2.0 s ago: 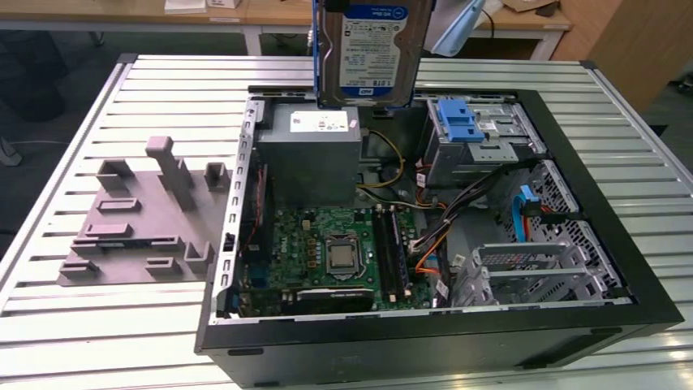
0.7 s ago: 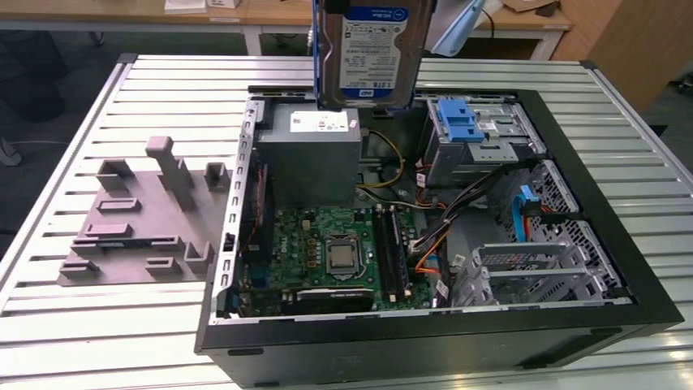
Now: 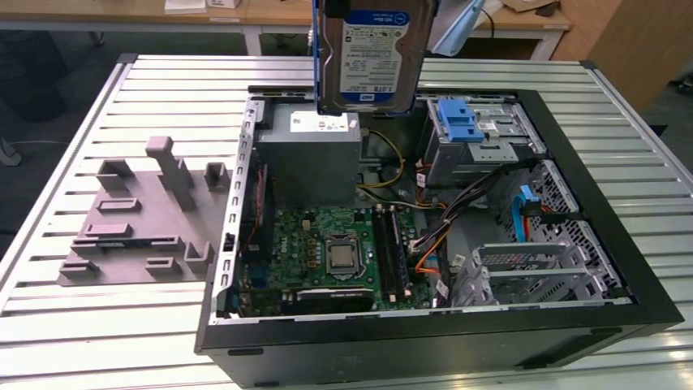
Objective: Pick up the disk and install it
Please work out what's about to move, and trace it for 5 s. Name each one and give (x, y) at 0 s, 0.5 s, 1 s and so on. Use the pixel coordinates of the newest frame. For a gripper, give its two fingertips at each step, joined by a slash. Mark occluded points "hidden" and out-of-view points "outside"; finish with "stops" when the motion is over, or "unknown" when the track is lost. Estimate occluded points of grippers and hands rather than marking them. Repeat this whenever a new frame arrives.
hard disk in blue caddy: (374, 44) (374, 45) (374, 46) (375, 49) (375, 51) (376, 54) (377, 57) (378, 60) stops
gripper: (338, 4)/(339, 18) (338, 4)/(339, 19) (338, 5)/(339, 19) (338, 7)/(340, 21) (338, 9)/(340, 24) (339, 13)/(341, 28) (339, 16)/(341, 31) (340, 19)/(341, 35) stops

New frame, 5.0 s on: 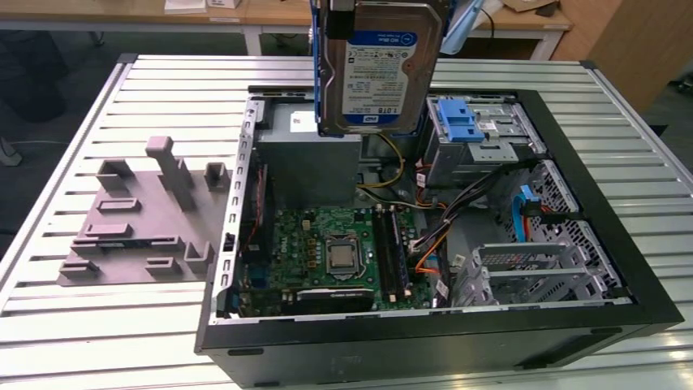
hard disk in blue caddy: (380, 63) (383, 65) (386, 67) (389, 70) (391, 72) (394, 75) (399, 78) (405, 81) (408, 89) (413, 94) (420, 97)
gripper: (340, 22)/(342, 38) (340, 22)/(342, 38) (346, 22)/(348, 38) (350, 23)/(352, 40) (351, 29)/(353, 47) (352, 35)/(354, 53) (360, 35)/(362, 53) (362, 38)/(365, 56) (364, 46)/(367, 65) (366, 54)/(369, 74) (377, 56)/(381, 76)

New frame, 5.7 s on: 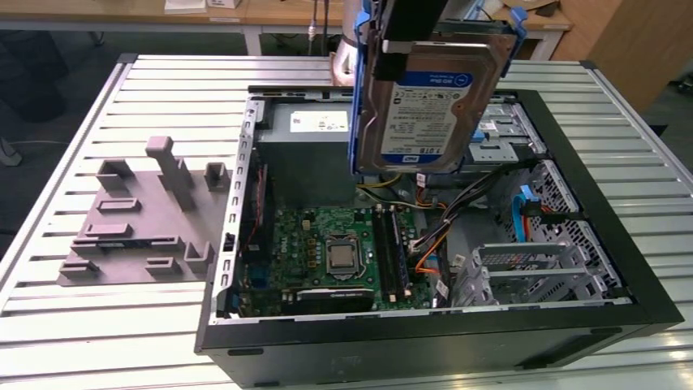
hard disk in blue caddy: (430, 101) (438, 110) (446, 120) (457, 128) (467, 136) (476, 145) (486, 153) (495, 156) (495, 156) (503, 157) (515, 159)
gripper: (386, 58)/(390, 78) (388, 69)/(393, 91) (394, 79)/(398, 102) (411, 84)/(417, 107) (419, 92)/(426, 116) (425, 104)/(432, 130) (437, 112)/(445, 138) (446, 114)/(455, 141) (446, 115)/(455, 141) (451, 115)/(460, 142) (468, 118)/(479, 144)

